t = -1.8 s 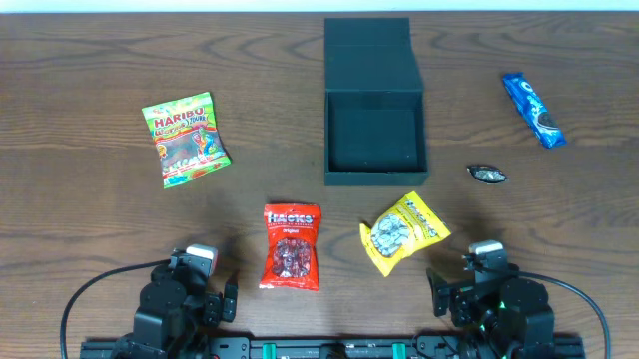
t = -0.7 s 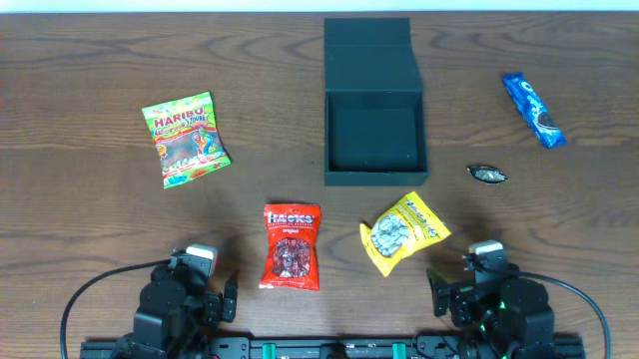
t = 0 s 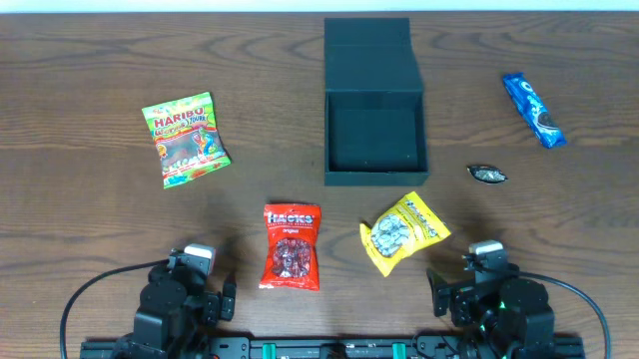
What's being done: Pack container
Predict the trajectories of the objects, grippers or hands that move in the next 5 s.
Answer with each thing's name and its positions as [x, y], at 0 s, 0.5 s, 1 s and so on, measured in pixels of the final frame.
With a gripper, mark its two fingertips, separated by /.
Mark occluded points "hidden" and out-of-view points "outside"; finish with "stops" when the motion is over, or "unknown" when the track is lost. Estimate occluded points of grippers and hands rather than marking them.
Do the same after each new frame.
robot's left gripper: [184, 262]/[233, 273] [190, 248]/[238, 261] [209, 253]/[254, 265] [214, 239]/[262, 248] [257, 247]/[302, 253] [260, 257]/[306, 253] [258, 250]/[304, 248] [268, 250]/[314, 252] [268, 249]/[313, 251] [271, 246]/[316, 248] [278, 247]/[308, 248]

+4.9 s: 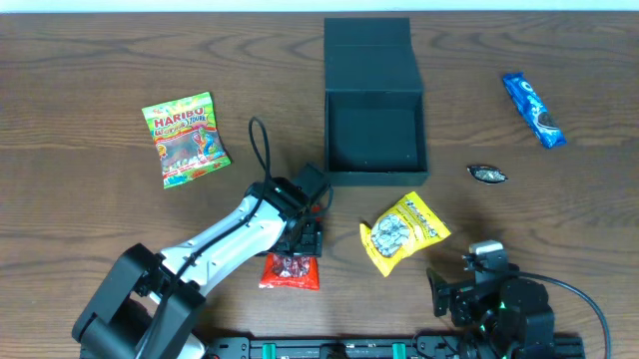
red Hacks candy bag: [291, 246] [292, 244] [295, 237] [305, 212] [321, 183] [346, 147] [361, 127] [361, 130] [358, 135] [354, 144] [354, 144]
robot's left gripper: [275, 247]/[311, 248] [285, 246]/[303, 246] [291, 245]/[295, 245] [295, 231]/[297, 231] [321, 174]/[322, 174] [353, 135]/[354, 135] [361, 128]/[362, 128] [356, 132]/[357, 132] [354, 129]/[359, 129] [349, 128]/[364, 130] [338, 147]/[375, 159]

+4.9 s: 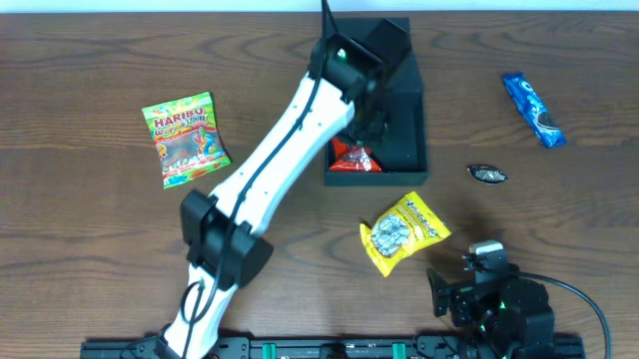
yellow Hacks candy bag: [403, 232] [403, 232] [403, 232] [403, 232] [403, 232] [404, 233] [404, 234] [404, 233] [402, 227] [403, 199] [403, 171]
robot's left gripper: [334, 136]/[371, 144] [372, 199]/[409, 232] [363, 218]/[394, 254] [389, 209]/[415, 248] [390, 206]/[415, 244] [384, 212]/[408, 249] [391, 223]/[403, 241] [393, 229]/[399, 237] [389, 234]/[390, 236] [391, 211]/[392, 213] [393, 162]/[394, 163]

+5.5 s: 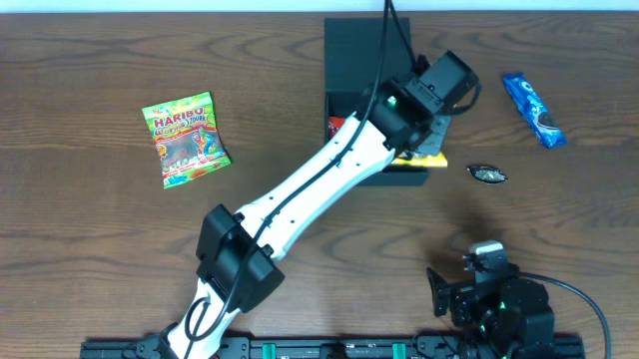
yellow Hacks candy bag: [417, 132] [406, 125] [399, 132] [395, 139] stops
robot's left gripper: [414, 127]/[415, 127] [394, 118]/[396, 118] [395, 134]/[397, 134] [387, 142]/[400, 143] [381, 139]/[410, 143] [358, 108]/[410, 117] [235, 111]/[290, 108] [175, 115]/[229, 108] [161, 157]/[211, 145] [170, 150]/[213, 135] [162, 146]/[202, 127]

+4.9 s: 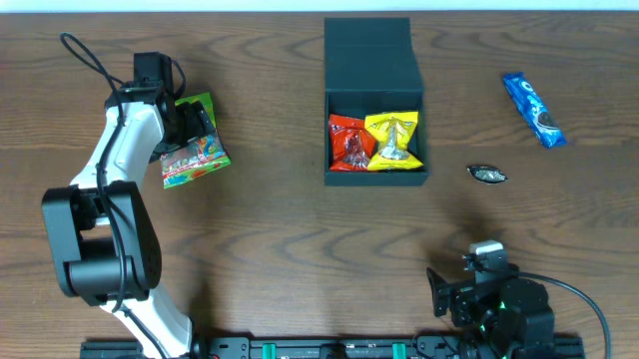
green Haribo gummy bag: [186, 140] [186, 140] [186, 140] [187, 140] [190, 140] [205, 138] [259, 115] [353, 112] [393, 118] [398, 127] [395, 134]
robot's left gripper: [162, 147]/[202, 129] [170, 153]/[208, 135] [171, 153]/[208, 135] [183, 147]/[197, 141] [192, 141]/[193, 141] [204, 139]/[205, 139] [264, 115]/[265, 115] [358, 114]/[359, 114] [399, 123]/[400, 123] [399, 130]/[400, 129] [399, 132]/[400, 132]

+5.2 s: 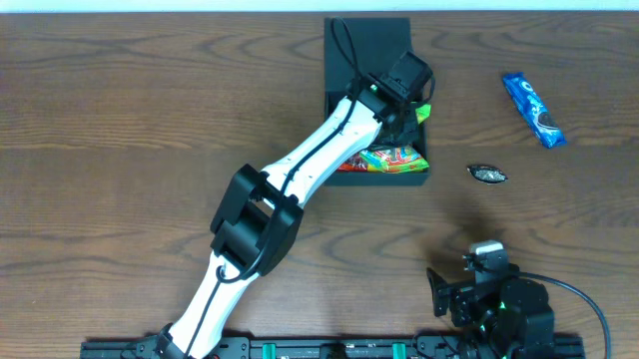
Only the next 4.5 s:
robot's left gripper: [396, 138]/[397, 138] [386, 140]/[404, 138] [376, 135]/[418, 132] [388, 101]/[435, 100] [405, 103]/[451, 103] [408, 121]/[453, 122] [406, 120]/[451, 121] [393, 79]/[448, 84] [266, 117]/[333, 137] [170, 154]/[247, 168]
robot's right gripper: [431, 272]/[480, 259] [431, 272]/[480, 259] [431, 272]/[480, 259] [431, 272]/[480, 259] [431, 272]/[480, 259] [431, 272]/[480, 259] [431, 272]/[480, 259] [431, 272]/[480, 259] [431, 272]/[480, 259] [434, 258]/[485, 245]

